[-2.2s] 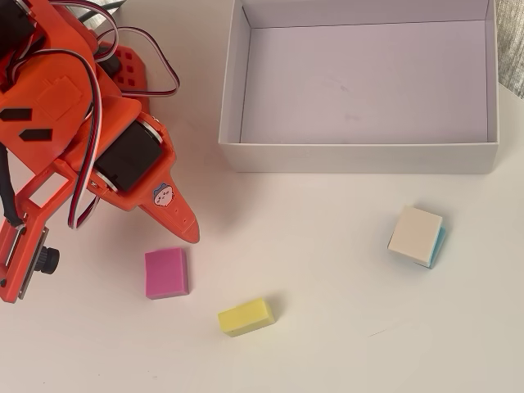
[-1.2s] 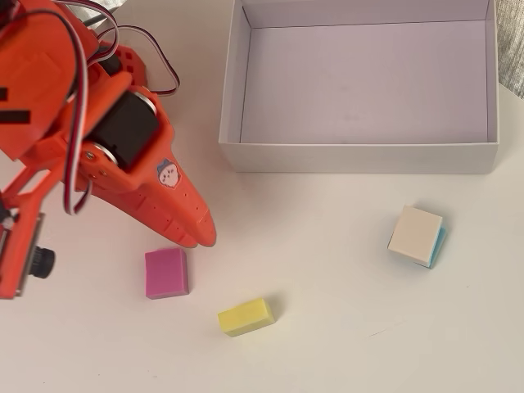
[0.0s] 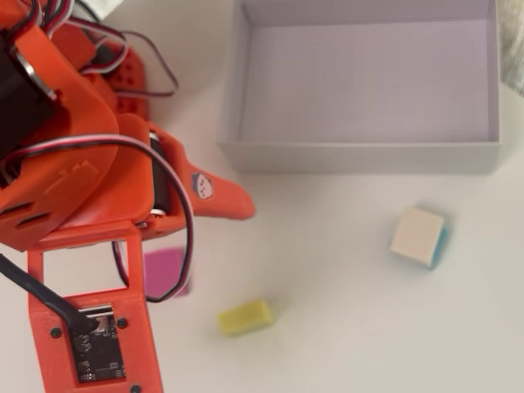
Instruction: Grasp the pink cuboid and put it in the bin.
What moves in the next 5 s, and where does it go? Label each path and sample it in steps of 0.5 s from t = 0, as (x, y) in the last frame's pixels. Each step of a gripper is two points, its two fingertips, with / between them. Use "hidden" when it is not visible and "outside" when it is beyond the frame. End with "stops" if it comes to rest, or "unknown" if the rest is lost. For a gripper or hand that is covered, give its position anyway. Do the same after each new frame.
orange gripper: (254, 213)/(138, 237) (253, 232)/(135, 253) (235, 266)/(123, 271) (233, 276)/(126, 276) (230, 277)/(131, 277) (182, 293)/(110, 283) (175, 306)/(105, 288) (171, 296)/(96, 276) (137, 262)/(84, 247) (135, 245)/(106, 235) (190, 247)/(177, 243)

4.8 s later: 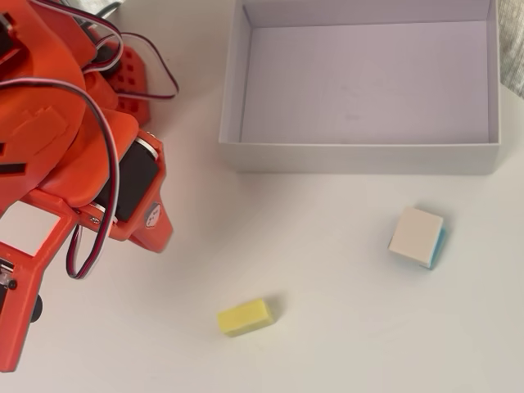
orange gripper: (163, 251)/(146, 243) (230, 242)/(224, 242) (234, 232)/(230, 232) (235, 223)/(232, 224) (229, 228)/(226, 228) stops

